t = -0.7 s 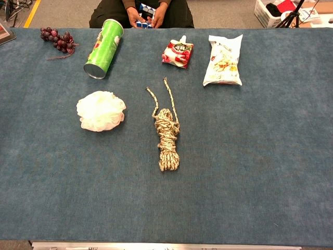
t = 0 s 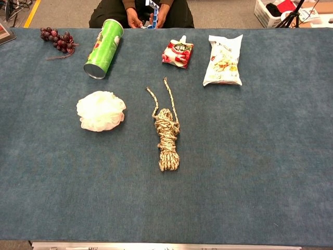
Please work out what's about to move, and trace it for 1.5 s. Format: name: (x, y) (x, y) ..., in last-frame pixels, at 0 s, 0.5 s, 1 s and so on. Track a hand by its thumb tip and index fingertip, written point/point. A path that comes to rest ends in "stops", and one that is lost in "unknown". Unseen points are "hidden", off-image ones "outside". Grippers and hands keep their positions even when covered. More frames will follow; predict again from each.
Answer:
human hand on the right: (157, 27)/(158, 29) (153, 26)/(158, 29) (151, 25)/(157, 28) (149, 24)/(157, 28)

